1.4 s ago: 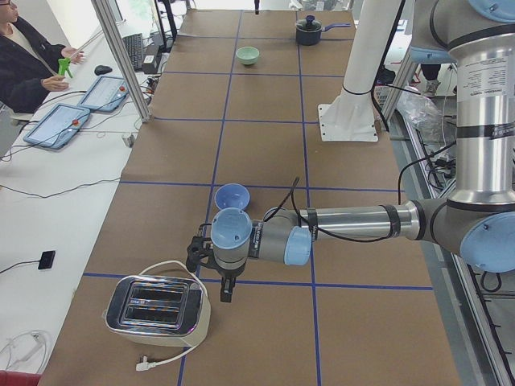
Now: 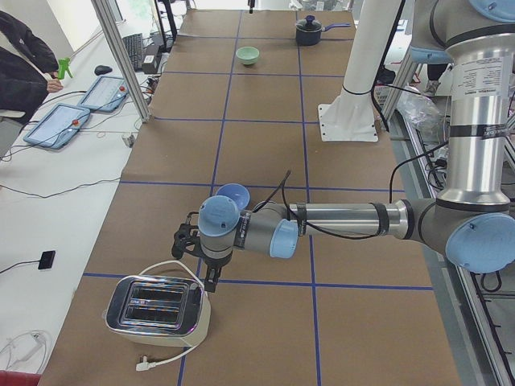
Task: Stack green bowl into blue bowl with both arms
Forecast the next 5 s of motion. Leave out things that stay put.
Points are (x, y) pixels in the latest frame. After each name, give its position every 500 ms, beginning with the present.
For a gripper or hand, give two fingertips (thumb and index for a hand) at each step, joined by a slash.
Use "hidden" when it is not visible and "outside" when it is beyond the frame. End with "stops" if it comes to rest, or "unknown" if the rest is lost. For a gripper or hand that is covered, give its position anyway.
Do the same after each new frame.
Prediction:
blue bowl: (232, 198) (232, 198) (232, 198) (232, 197) (230, 193) (229, 189) (230, 178) (235, 153) (241, 127) (244, 113) (245, 113)
hand on the right: (55, 72)/(58, 76) (48, 66)/(52, 72) (41, 61)/(46, 68) (36, 56)/(42, 64) (44, 56)/(49, 62) (51, 55)/(56, 60) (56, 55)/(60, 59) outside outside outside outside
robot's left gripper: (212, 285)/(220, 256) (204, 274)/(215, 246) (212, 247)/(219, 222) (221, 225)/(225, 204) (223, 218)/(228, 201) (226, 210)/(226, 208) (224, 186)/(224, 185) (228, 143)/(228, 143) (242, 125)/(242, 124) (246, 123)/(246, 123) (247, 125)/(247, 123)
robot's right gripper: (249, 14)/(247, 7) (247, 17)/(244, 10) (243, 31)/(241, 24) (242, 40)/(241, 32) stops

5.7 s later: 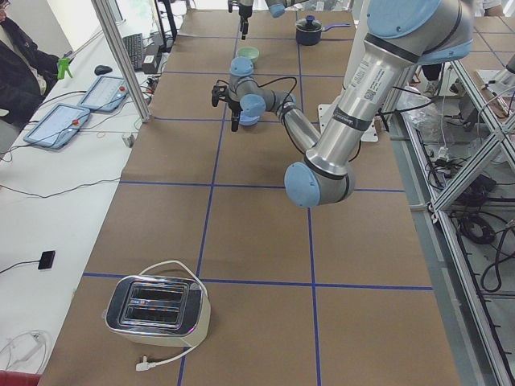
green bowl: (247, 55) (247, 55) (247, 55) (247, 55) (247, 55) (246, 53) (245, 51) (246, 63) (248, 75) (249, 87) (249, 97)
robot's left gripper: (234, 131)/(236, 116) (208, 174)/(215, 155) (203, 239)/(217, 216) (213, 277)/(229, 251) (216, 281)/(232, 254) (217, 282)/(232, 254) (217, 281)/(232, 254) (217, 281)/(232, 254) (222, 282)/(230, 253) stops
robot's right gripper: (242, 41)/(240, 33) (243, 41)/(240, 33) (244, 40)/(240, 32) (243, 46)/(238, 38) (242, 51)/(239, 45) (242, 50)/(242, 49) (241, 45)/(241, 45) (236, 43)/(236, 42) (240, 62)/(240, 61) (253, 82)/(253, 81) (256, 97)/(256, 96)

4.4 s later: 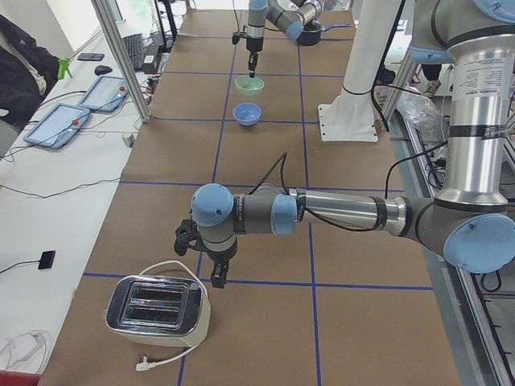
green bowl: (249, 85) (249, 95) (249, 105) (248, 111) stops
robot's right gripper: (251, 79)/(251, 78) (256, 95)/(256, 95) (253, 101)/(254, 101) (249, 102)/(249, 102) (248, 103)/(249, 102) (249, 103)/(249, 102) (244, 101)/(246, 95) (223, 71)/(226, 63) (218, 32)/(218, 24) (234, 8)/outside (245, 3)/outside

